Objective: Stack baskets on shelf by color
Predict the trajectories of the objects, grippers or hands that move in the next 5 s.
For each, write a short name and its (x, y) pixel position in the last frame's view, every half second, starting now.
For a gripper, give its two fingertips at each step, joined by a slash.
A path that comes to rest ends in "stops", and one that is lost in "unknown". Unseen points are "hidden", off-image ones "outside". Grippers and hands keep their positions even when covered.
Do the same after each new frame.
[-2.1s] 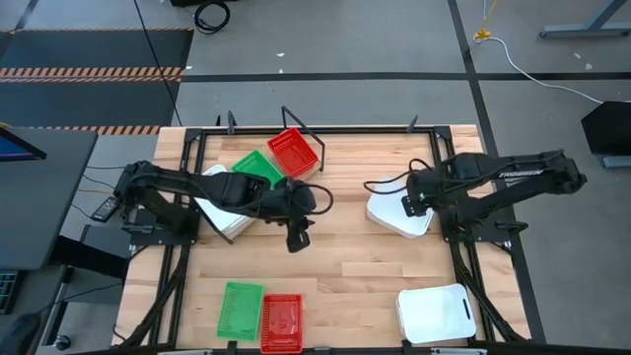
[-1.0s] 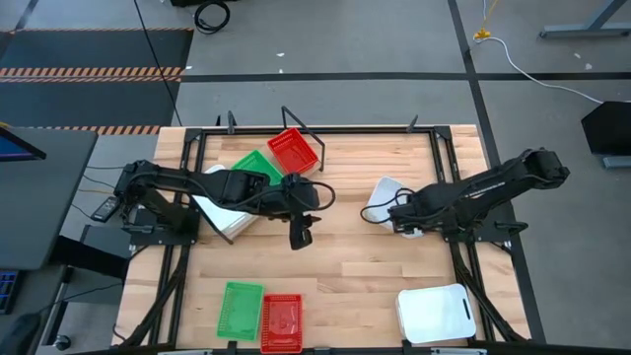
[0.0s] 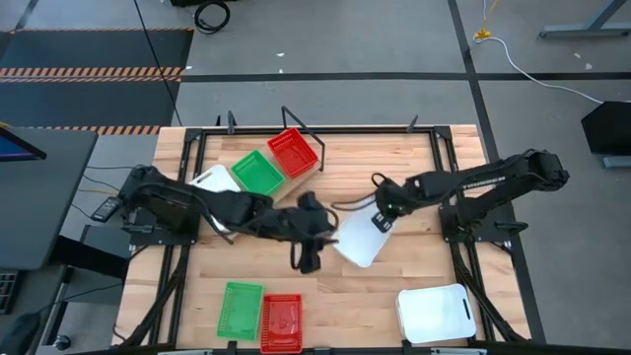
white basket: (365, 232) (365, 232) (366, 232) (359, 232) (334, 214) (298, 189) (266, 186) (228, 186) (221, 187) stops
robot's left gripper: (337, 229)/(338, 240) (343, 242)/(340, 257) (343, 249)/(337, 261) (339, 252)/(336, 258) (343, 250)/(343, 251) (303, 223)/(303, 223) (287, 217)/(288, 217) (249, 213)/(249, 213) (238, 220)/(238, 220) (236, 214)/(236, 214) (231, 209)/(231, 209)
robot's right gripper: (381, 213)/(385, 209) (389, 165)/(399, 157) (392, 160)/(402, 153) (387, 165)/(397, 158) (387, 166)/(396, 156) (391, 168)/(398, 156) (395, 167)/(402, 155) (396, 166)/(403, 154) (395, 163)/(403, 151) stops

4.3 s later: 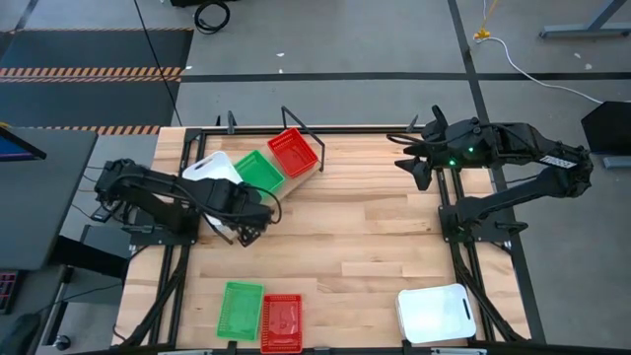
robot's left gripper: (237, 216)/(237, 217) (233, 211)/(233, 212) (229, 208)/(229, 209) (227, 214)/(228, 214) (238, 219)/(238, 219) (242, 211)/(246, 215) (236, 206)/(242, 212) (249, 209)/(256, 215) (255, 198)/(261, 205) (269, 188)/(275, 196) (258, 173)/(263, 179)
robot's right gripper: (395, 163)/(403, 151) (396, 162)/(403, 150) (396, 157)/(405, 146) (396, 157)/(405, 146) (397, 158)/(405, 146) (397, 158)/(406, 147) (397, 158)/(406, 147) (397, 158)/(406, 147) (406, 167)/(415, 158) (405, 172)/(416, 164) (405, 179)/(414, 170)

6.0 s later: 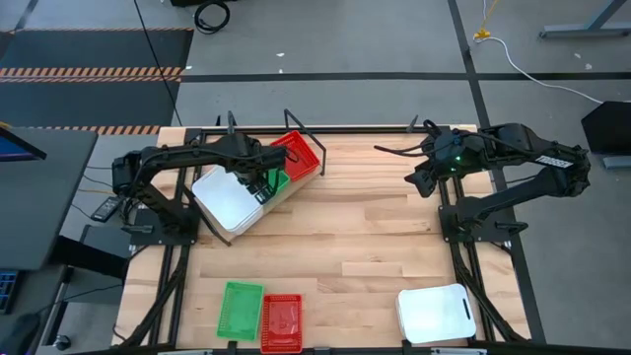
robot's left gripper: (250, 179)/(255, 185) (245, 182)/(250, 189) (246, 185)/(251, 192) (262, 185)/(267, 191) (262, 174)/(267, 180) (271, 171)/(277, 176) (271, 161)/(276, 168) (321, 202)/(325, 211) (309, 263)/(314, 272) (289, 328)/(290, 339) (280, 352)/outside
robot's right gripper: (405, 179)/(415, 170) (405, 180)/(415, 171) (405, 179)/(415, 170) (405, 180)/(414, 171) (405, 181)/(414, 173) (405, 182)/(414, 173) (405, 181)/(414, 172) (425, 171)/(432, 164) (433, 177)/(440, 167) stops

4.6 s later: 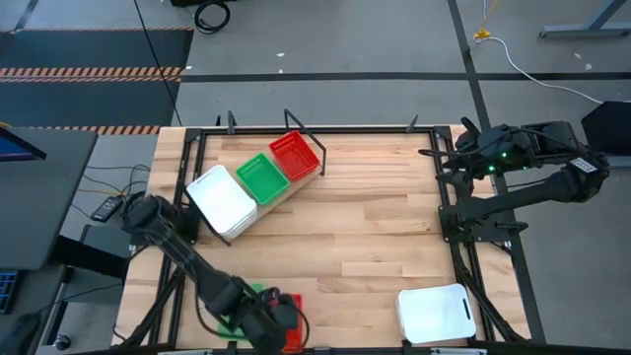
red basket: (282, 323) (282, 323) (282, 321) (282, 319) (296, 287) (319, 236) (296, 165) (295, 157) stops
robot's left gripper: (287, 334)/(287, 345) outside (276, 348)/outside (276, 350)/outside (290, 335)/(290, 336) (323, 261)/(323, 261) (310, 189)/(310, 189) (305, 164)/(305, 164) stops

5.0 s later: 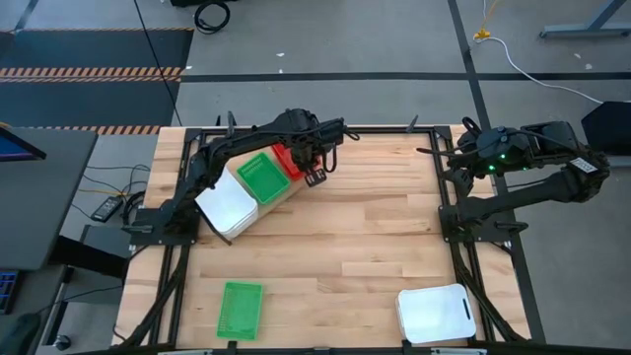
robot's left gripper: (305, 166)/(306, 167) (303, 167)/(304, 168) (306, 169)/(306, 170) (302, 167)/(304, 171) (304, 171)/(307, 177) (304, 165)/(309, 175) (301, 166)/(309, 180) (302, 169)/(308, 180) (304, 173)/(306, 176) stops

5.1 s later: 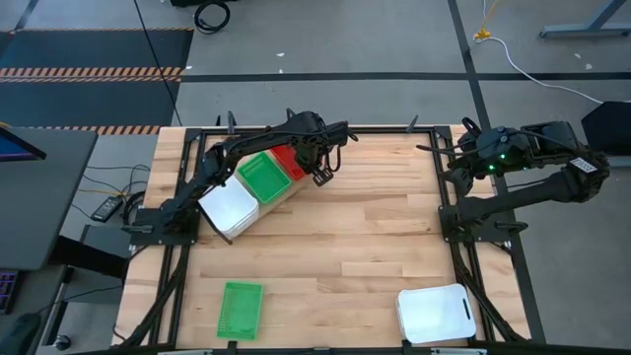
green basket: (240, 311) (240, 311) (240, 311) (240, 311) (240, 311) (240, 311) (240, 311) (240, 311) (240, 310) (256, 299) (289, 231)
robot's left gripper: (307, 170)/(307, 171) (304, 170)/(307, 173) (304, 167)/(309, 172) (308, 196)/(311, 204) (270, 278)/(270, 290) (234, 316)/(233, 330) (230, 327)/(228, 343) (228, 329)/(226, 347) (226, 329)/(224, 342) (237, 326)/(237, 327) (286, 266)/(286, 266)

